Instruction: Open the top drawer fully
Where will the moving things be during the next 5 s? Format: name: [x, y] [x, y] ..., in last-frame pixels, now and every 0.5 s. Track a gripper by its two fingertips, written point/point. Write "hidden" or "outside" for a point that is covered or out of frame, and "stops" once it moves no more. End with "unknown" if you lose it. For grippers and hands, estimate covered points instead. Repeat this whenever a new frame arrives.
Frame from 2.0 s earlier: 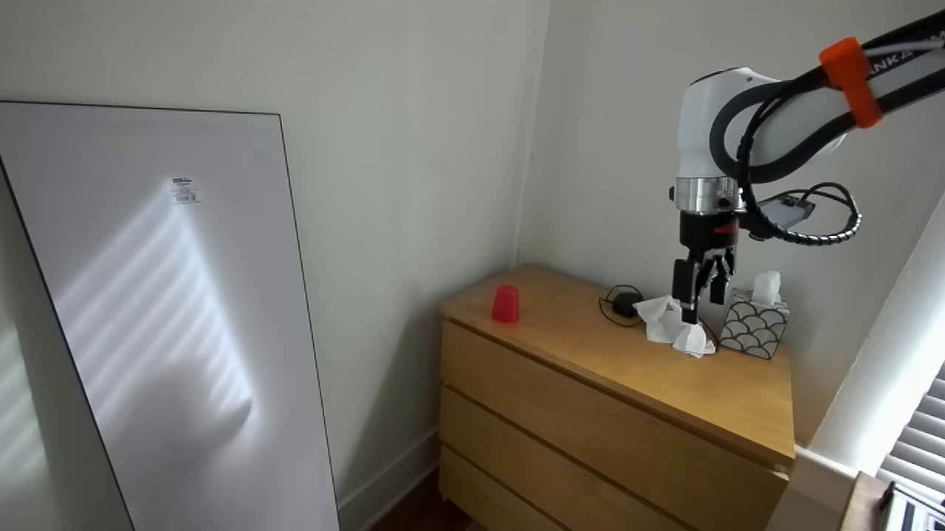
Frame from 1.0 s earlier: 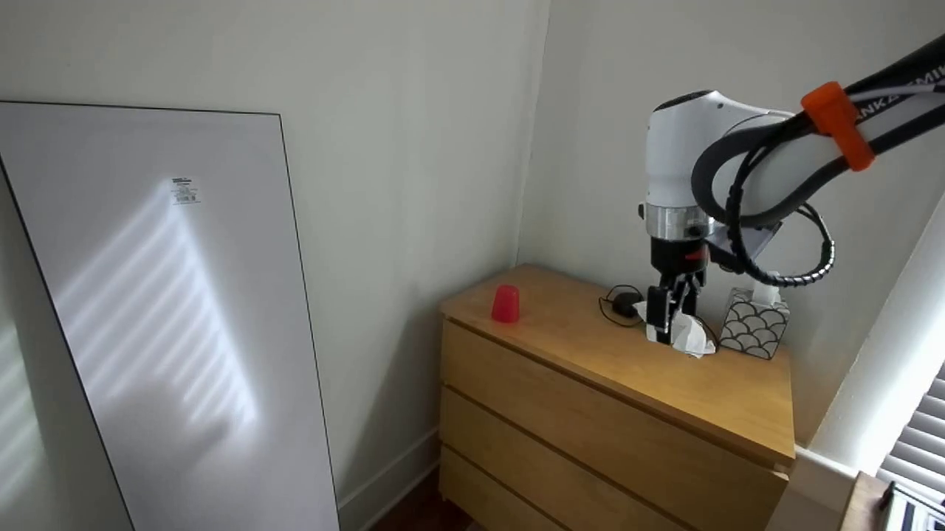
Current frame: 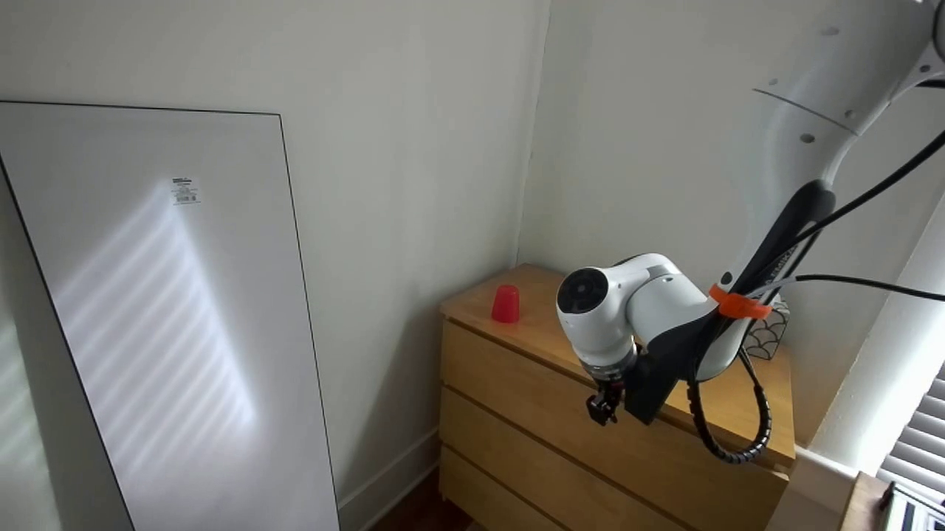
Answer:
gripper: [635, 379]/[611, 415] [632, 379]/[608, 415] [630, 389]/[607, 426] [621, 398]/[599, 435] [617, 397]/[597, 433] [613, 399]/[596, 435] [608, 397]/[592, 434] stops

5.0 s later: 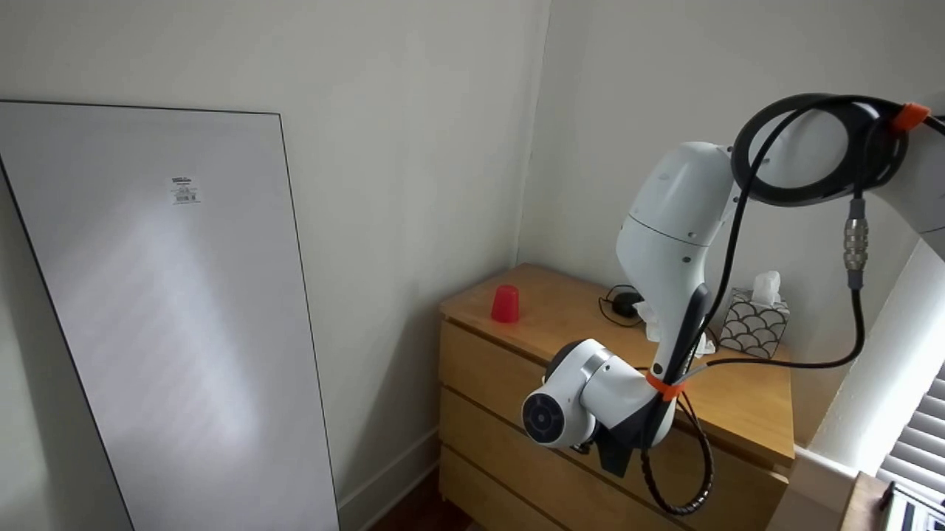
wooden drawer: [598, 429] [592, 435] [582, 441] [571, 447] [569, 448] [567, 450] [567, 450] [567, 450] [567, 450] [565, 451] [560, 453]
gripper: [604, 395]/[592, 433] [598, 403]/[585, 443] [583, 425]/[568, 469] [568, 447]/[551, 495] [548, 486]/outside [544, 492]/outside [564, 413]/[537, 450] [574, 390]/[555, 401] [563, 421]/[563, 421] [557, 443]/[556, 443] [554, 446]/[553, 446]

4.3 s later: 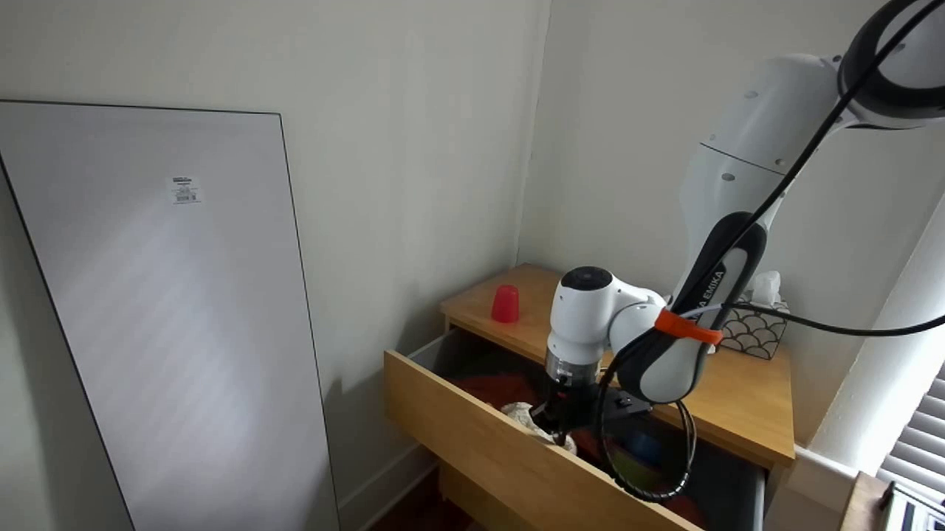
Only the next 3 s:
wooden drawer: [567, 450] [561, 452] [556, 455] [551, 457] stops
gripper: [558, 441]/[558, 441] [555, 444]/[555, 444] [545, 457]/[545, 457] [532, 477]/[531, 477] [530, 479]/[529, 479] [542, 422]/[536, 427] [592, 357]/[572, 379]

